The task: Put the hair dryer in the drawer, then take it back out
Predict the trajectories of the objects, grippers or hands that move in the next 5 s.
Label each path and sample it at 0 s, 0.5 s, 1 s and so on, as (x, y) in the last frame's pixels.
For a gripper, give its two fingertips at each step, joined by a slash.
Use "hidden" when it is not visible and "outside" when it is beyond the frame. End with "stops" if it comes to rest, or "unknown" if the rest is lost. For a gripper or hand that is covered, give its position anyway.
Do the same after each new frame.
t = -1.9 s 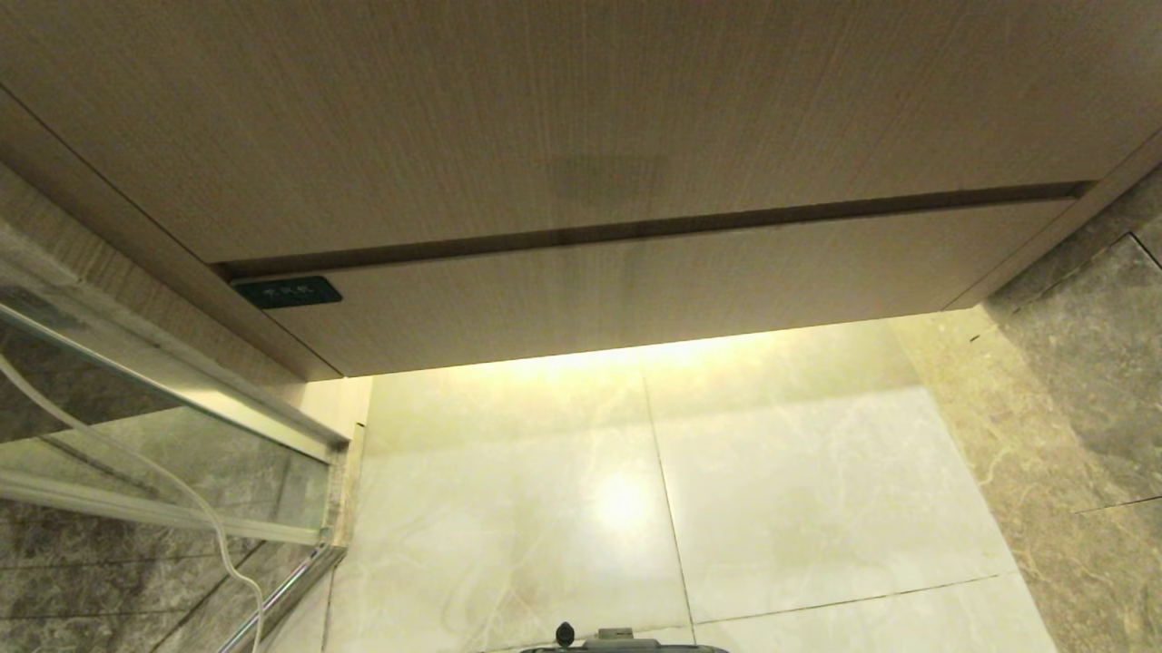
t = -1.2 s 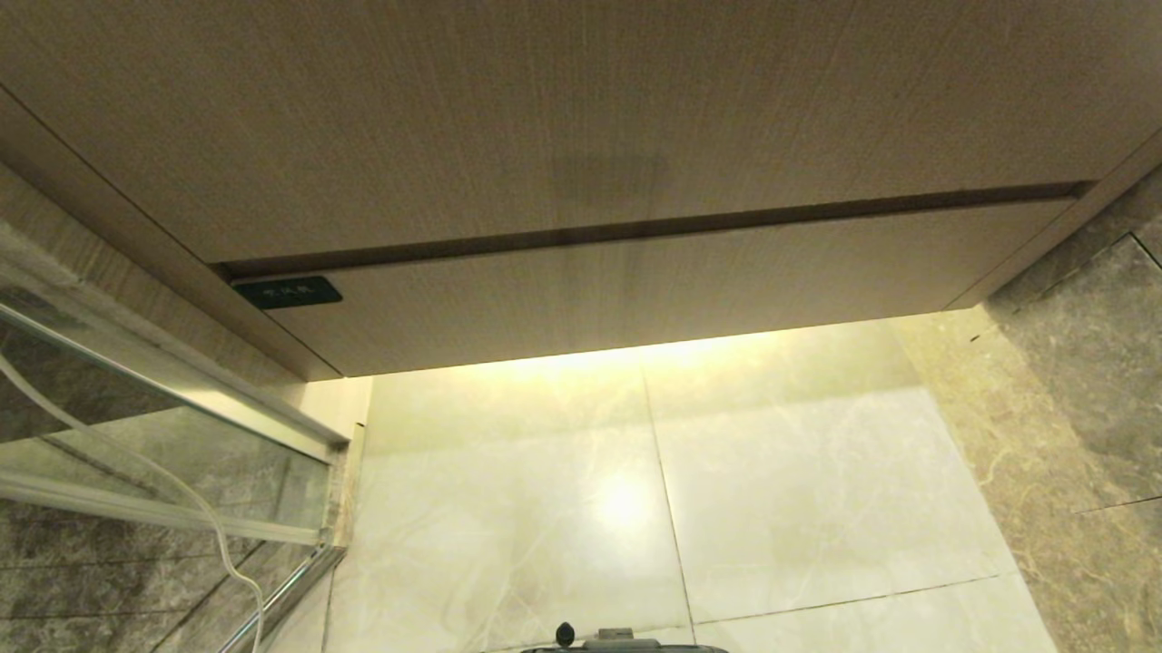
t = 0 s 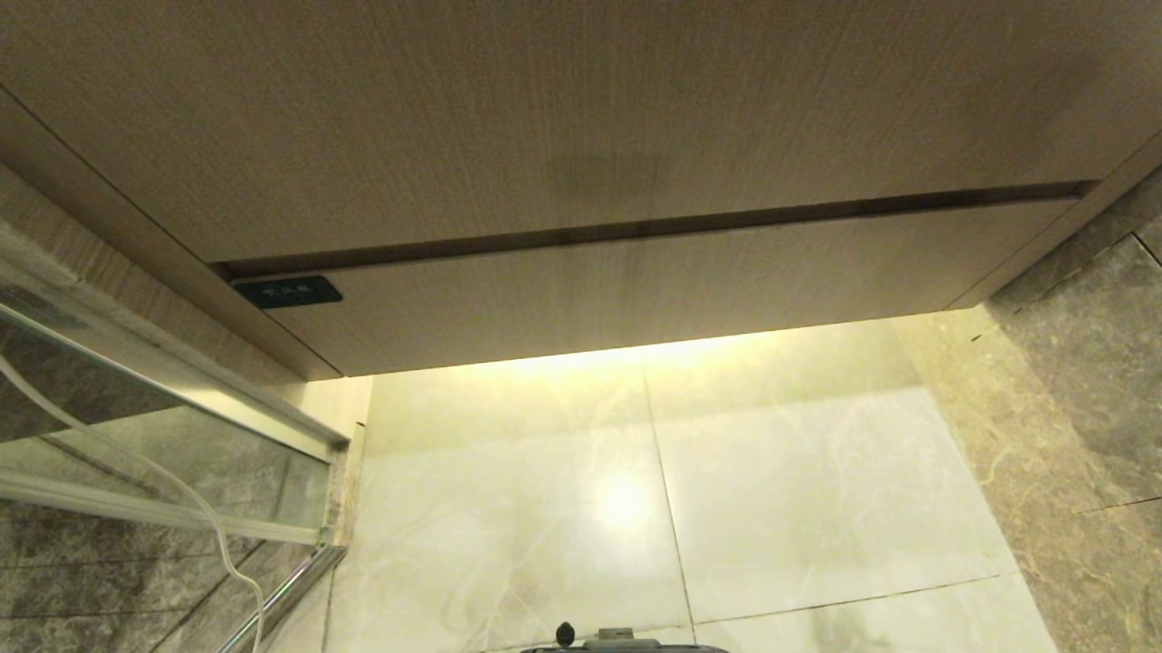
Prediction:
wooden drawer: (657, 281) (657, 281) (657, 281) (657, 281) (657, 281) (657, 281) (657, 281) (657, 281) (657, 281) (658, 286) (660, 306)
robot's right gripper: outside (1065, 349)/(1066, 322) (907, 394)/(941, 327) (786, 330)/(826, 240) (778, 341)/(809, 246) (777, 322)/(801, 228) (766, 306)/(790, 216) (760, 303)/(783, 216) (762, 293)/(787, 209) (777, 321)/(795, 240) (795, 342)/(810, 261)

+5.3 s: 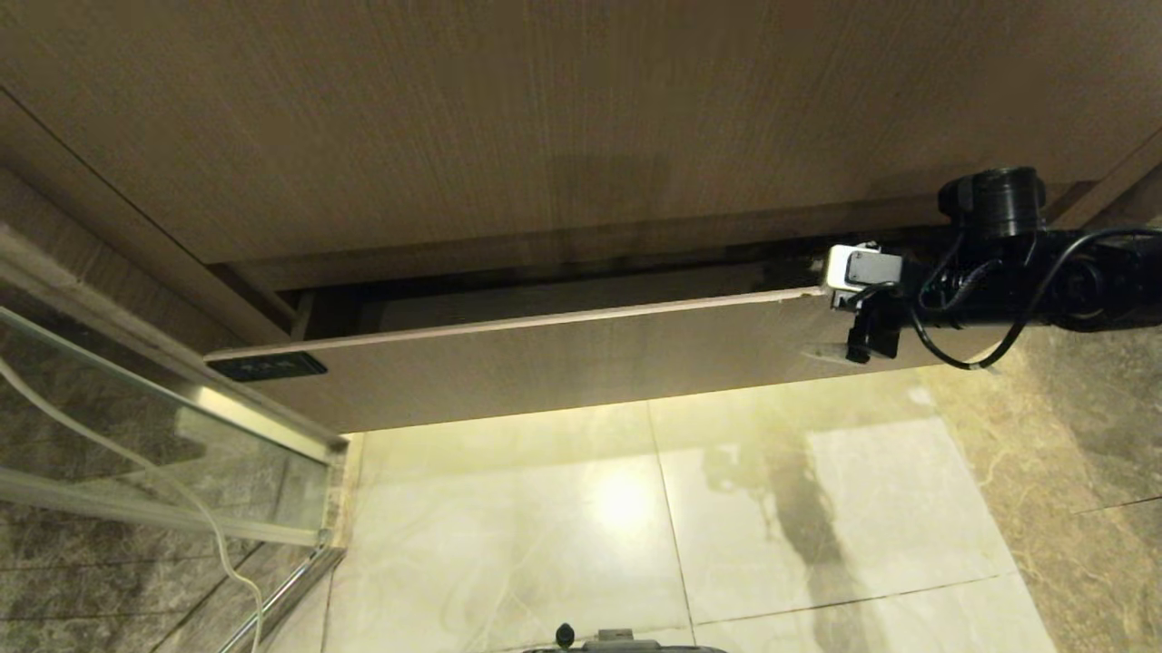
wooden drawer: (661, 321) (663, 335) (666, 352) (670, 375) (678, 406) (684, 437) (686, 450) (686, 450) (685, 453) (682, 458) (680, 463)
robot's right gripper: (797, 349)/(811, 268) (828, 364)/(846, 274) (917, 375)/(949, 265) (1086, 486)/outside outside outside outside outside stops

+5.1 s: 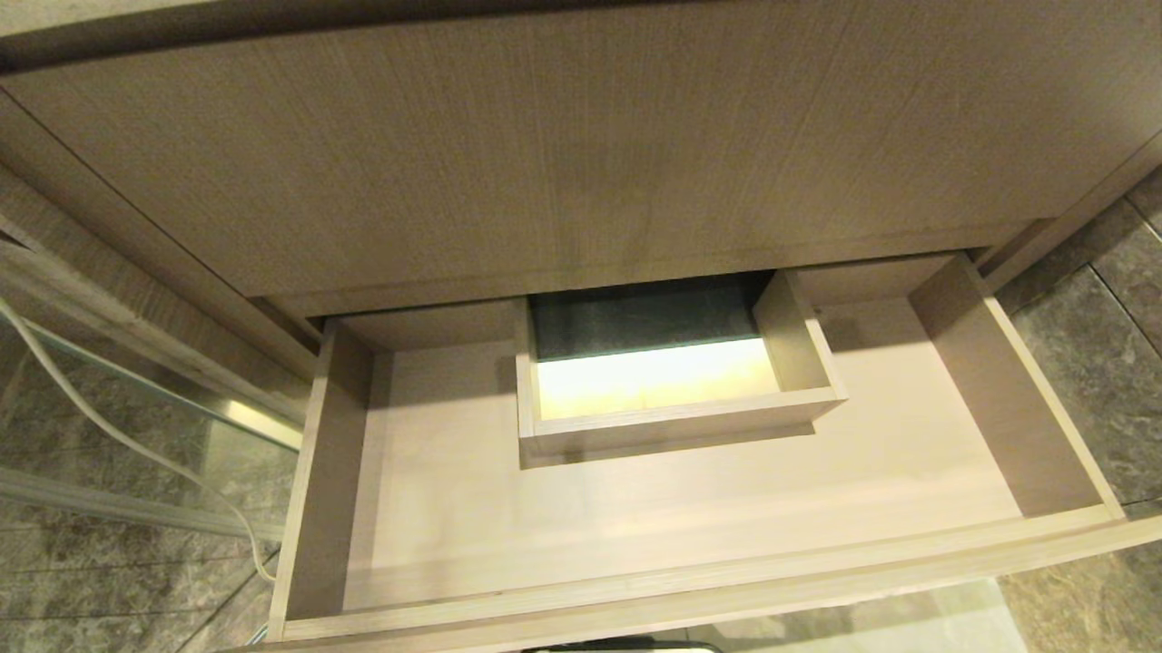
wooden drawer: (679, 464) (673, 471) (666, 479) (661, 488) (657, 493) (654, 496) (652, 498) (647, 499) (622, 498) (558, 495) (559, 497)
white hair dryer: hidden hidden (1053, 9) (996, 68) (959, 110) (935, 140) (923, 155) (907, 157) (844, 149) (672, 133) (675, 134)

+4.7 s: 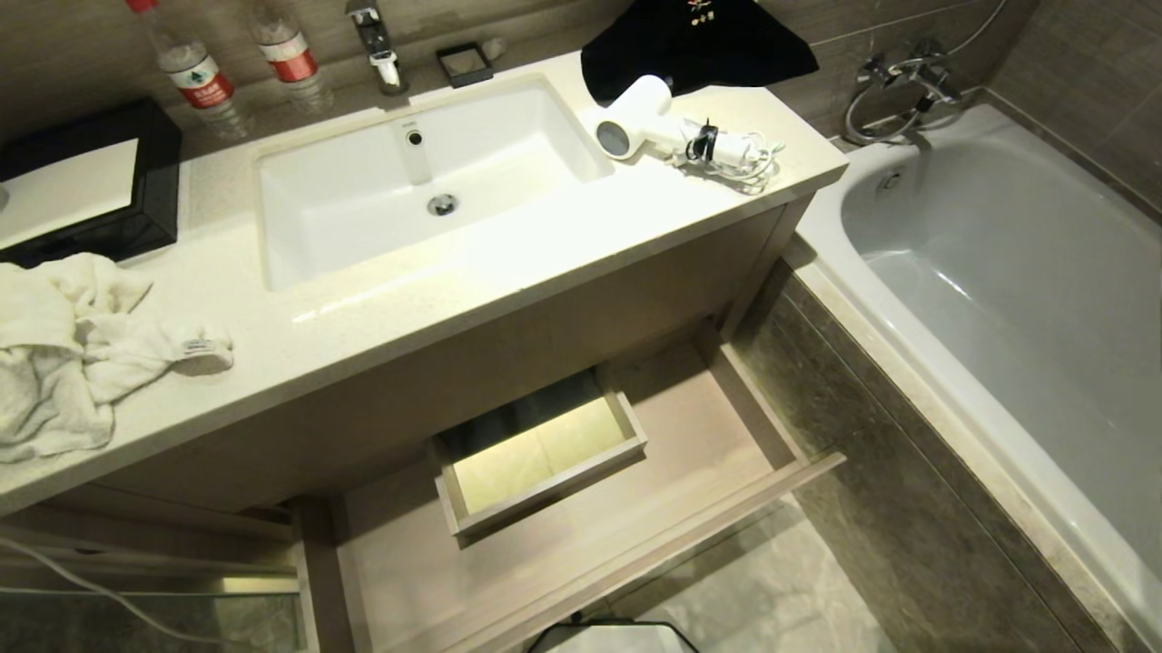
wooden drawer: (559, 497) (559, 497) (559, 497) (557, 524) (554, 560) (554, 596) (555, 613) (555, 630) stops
white hair dryer: (675, 134) (675, 134) (675, 134) (681, 159) (689, 197) (698, 239) (703, 268) (708, 296) stops
robot's right gripper: outside outside outside outside outside outside outside outside outside outside (1013, 362)/(1014, 361)

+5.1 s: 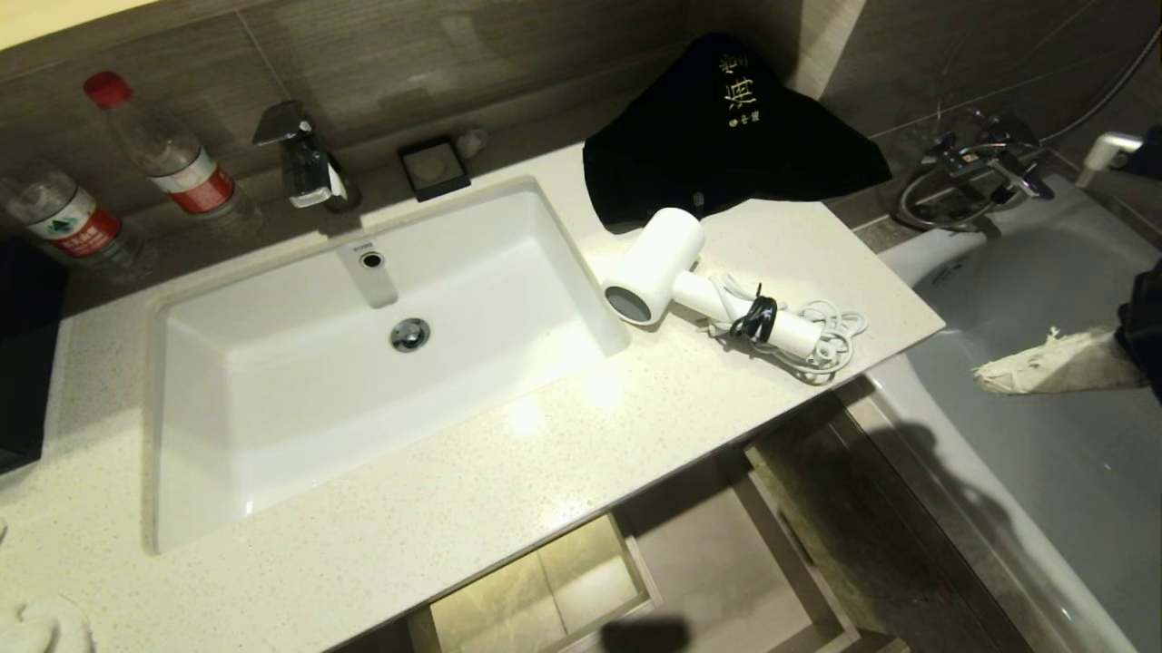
wooden drawer: (556, 631) (556, 631) (556, 631) (556, 631) (556, 631) (556, 631) (556, 631) (556, 631) (555, 628) (554, 614) (554, 581)
white hair dryer: (710, 294) (710, 294) (710, 294) (710, 294) (710, 294) (710, 294) (718, 285) (727, 275) (777, 253) (837, 249) (993, 256)
robot's right gripper: (974, 375)/(975, 373) (896, 393)/(911, 363) (828, 361)/(857, 306) (801, 371)/(822, 296) (771, 355)/(794, 280) (749, 344)/(773, 271) (746, 348)/(770, 279) (766, 330)/(778, 295) (819, 299)/(840, 263) (886, 307)/(911, 263) (1100, 340)/(1137, 283)

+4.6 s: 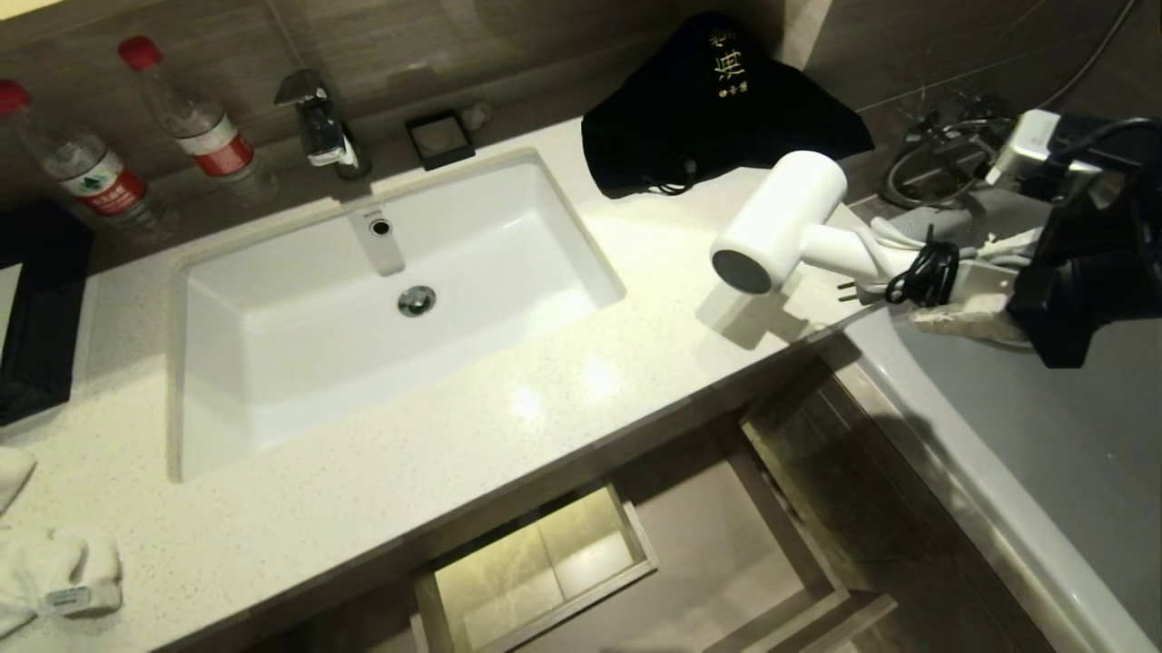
wooden drawer: (554, 609) (554, 574) (556, 536) (558, 502) (559, 492) (558, 492) (533, 499) (496, 511) (499, 511) (556, 496) (635, 496)
white hair dryer: (857, 247) (1027, 259) (1078, 262) (1109, 267) (1105, 271) (1105, 277) (1105, 287) (1115, 289) (1125, 287) (1115, 291) (1113, 299)
robot's right gripper: (910, 309)/(936, 264) (1140, 354)/outside outside outside outside outside outside outside outside outside outside

